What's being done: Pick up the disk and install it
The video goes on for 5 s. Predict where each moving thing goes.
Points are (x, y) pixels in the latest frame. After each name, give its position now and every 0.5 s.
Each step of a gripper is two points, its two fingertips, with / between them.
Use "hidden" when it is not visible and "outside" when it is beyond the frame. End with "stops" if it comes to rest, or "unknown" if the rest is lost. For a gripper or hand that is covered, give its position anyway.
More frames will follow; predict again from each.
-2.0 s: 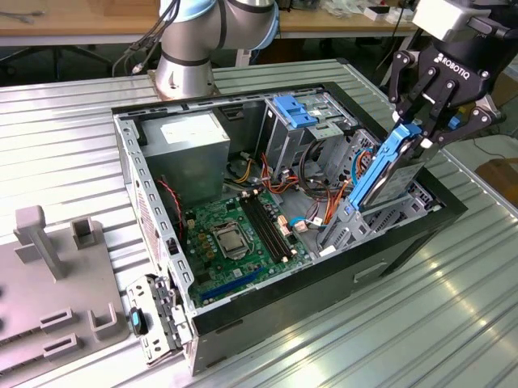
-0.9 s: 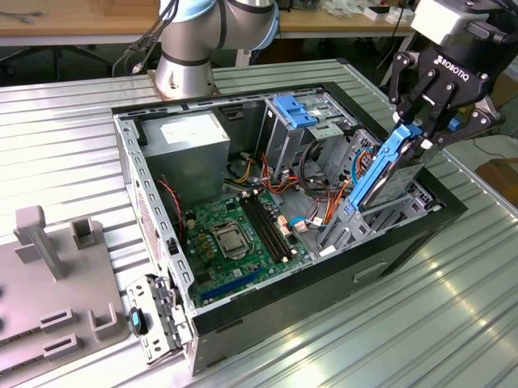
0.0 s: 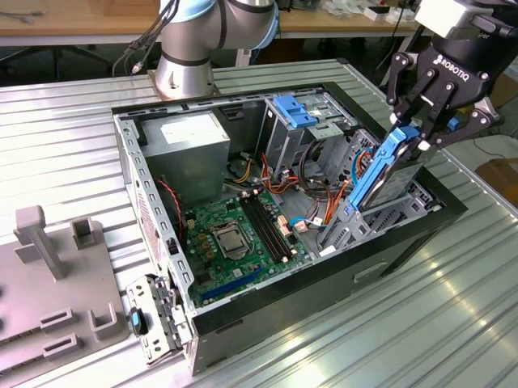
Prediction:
hard disk in blue caddy: (397, 167) (397, 167) (396, 169) (393, 174) (390, 178) (388, 181) (386, 183) (385, 184) (384, 187) (382, 190) (380, 192)
gripper: (392, 139)/(406, 153) (390, 140)/(405, 154) (390, 140)/(405, 154) (386, 146)/(400, 160) (384, 150)/(398, 164) (381, 153)/(395, 167) (379, 157)/(393, 171) (378, 159)/(391, 173) (376, 161)/(389, 175) (374, 164)/(387, 178) (373, 167)/(385, 181)

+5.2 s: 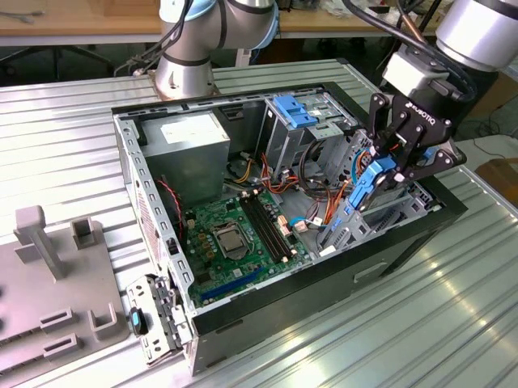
hard disk in blue caddy: (380, 192) (378, 194) (376, 196) (375, 197) (375, 198) (374, 199) (374, 200) (373, 201) (370, 206) (367, 210) (364, 214)
gripper: (372, 168)/(385, 181) (371, 170)/(383, 184) (369, 172)/(382, 186) (368, 174)/(381, 188) (367, 176)/(380, 190) (366, 178)/(378, 192) (366, 178)/(378, 192) (366, 178)/(378, 192) (364, 175)/(382, 195) (364, 175)/(382, 195) (369, 182)/(375, 189)

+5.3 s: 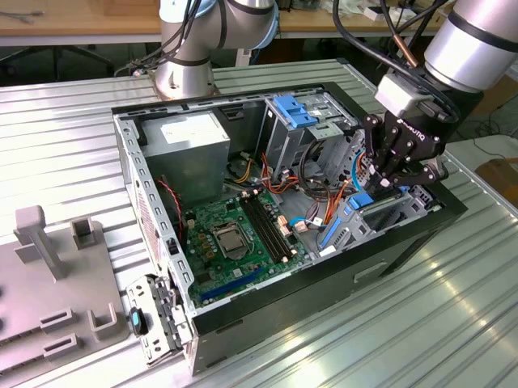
gripper: (372, 185)/(372, 186) (372, 186)/(372, 186) (372, 186)/(373, 186) (372, 186)/(373, 186) (374, 185)/(375, 186) (381, 183)/(382, 183) (387, 181)/(387, 181) (392, 179)/(393, 179) (394, 178)/(394, 178) (397, 174)/(397, 175) (398, 175)/(399, 175)

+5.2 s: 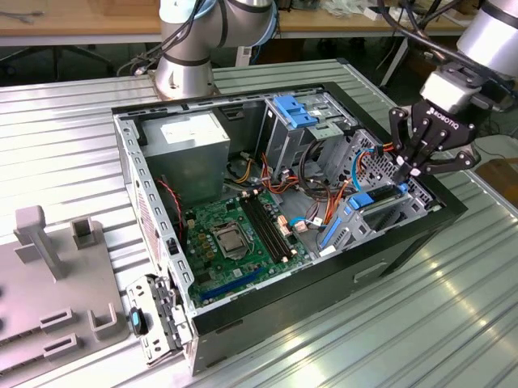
gripper: (399, 175)/(399, 176) (401, 172)/(401, 172) (398, 168)/(398, 168) (395, 163)/(395, 163) (395, 160)/(395, 160) (396, 160)/(396, 160) (393, 155)/(393, 155) (391, 153)/(392, 153) (390, 152)/(391, 152) (389, 148)/(389, 148) (389, 147)/(389, 148)

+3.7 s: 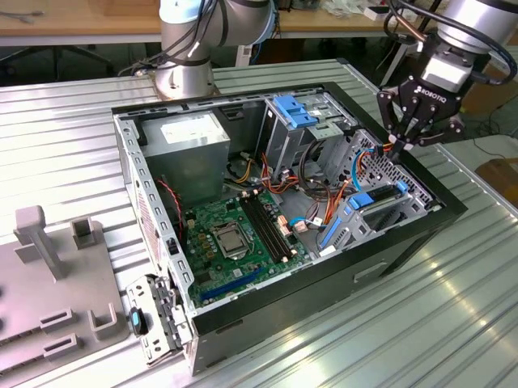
gripper: (391, 153)/(392, 153) (389, 150)/(390, 150) (389, 147)/(389, 148) (389, 147)/(390, 148) (390, 147)/(391, 147) (391, 147)/(392, 147) (391, 142)/(391, 142) (390, 138)/(390, 139) (389, 136)/(389, 136) stops

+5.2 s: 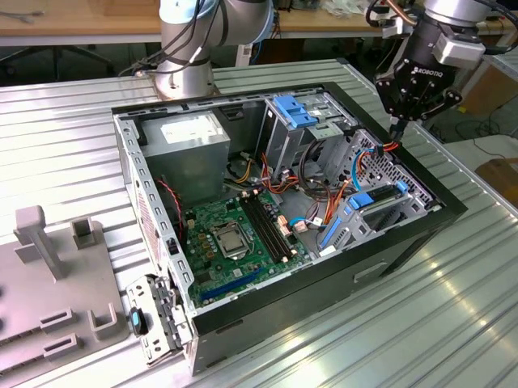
gripper: (393, 133)/(393, 133) (393, 133)/(394, 133) (394, 133)/(395, 133) (399, 133)/(400, 133) (404, 133)/(405, 133) (401, 131)/(402, 131) (398, 129)/(398, 129) (399, 129)/(400, 129) (397, 130)/(403, 129) (392, 131)/(407, 130) (391, 134)/(407, 133)

